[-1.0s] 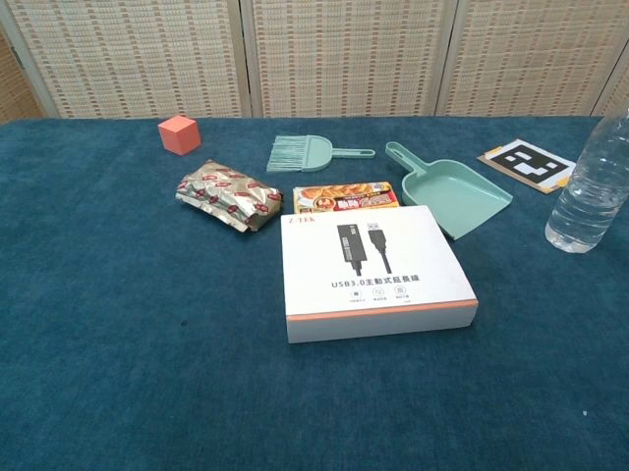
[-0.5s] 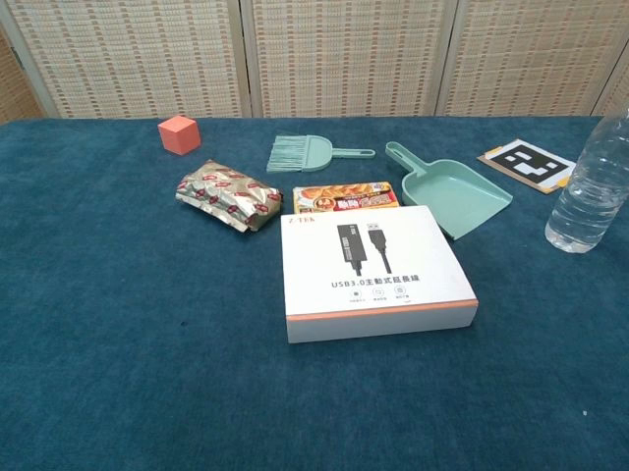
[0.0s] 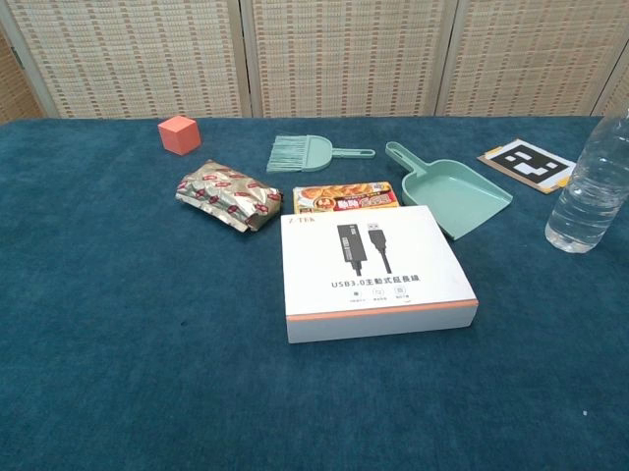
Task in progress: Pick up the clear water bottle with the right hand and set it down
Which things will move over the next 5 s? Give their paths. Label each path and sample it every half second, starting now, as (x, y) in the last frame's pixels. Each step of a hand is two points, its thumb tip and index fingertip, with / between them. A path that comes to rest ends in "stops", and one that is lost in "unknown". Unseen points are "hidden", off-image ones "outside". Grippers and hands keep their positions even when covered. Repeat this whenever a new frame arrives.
clear plastic water bottle: (599, 179) (599, 179) (593, 170) (602, 170) hidden hidden (591, 114) (625, 110) (608, 126) (583, 127) (592, 110)
black right robot hand: outside outside (594, 168)/(584, 83) (599, 141)/(594, 113) outside outside (622, 56)/(608, 35) outside outside (627, 55)/(619, 43) (627, 31)/(620, 20)

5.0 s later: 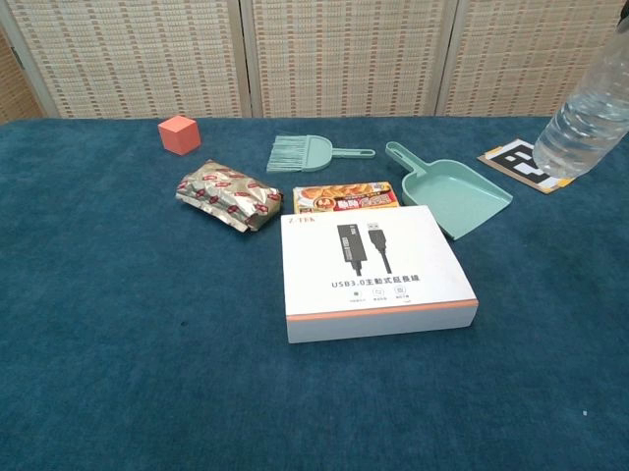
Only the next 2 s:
clear plastic water bottle: (592, 110) (627, 152) (611, 150) (619, 178) (622, 189)

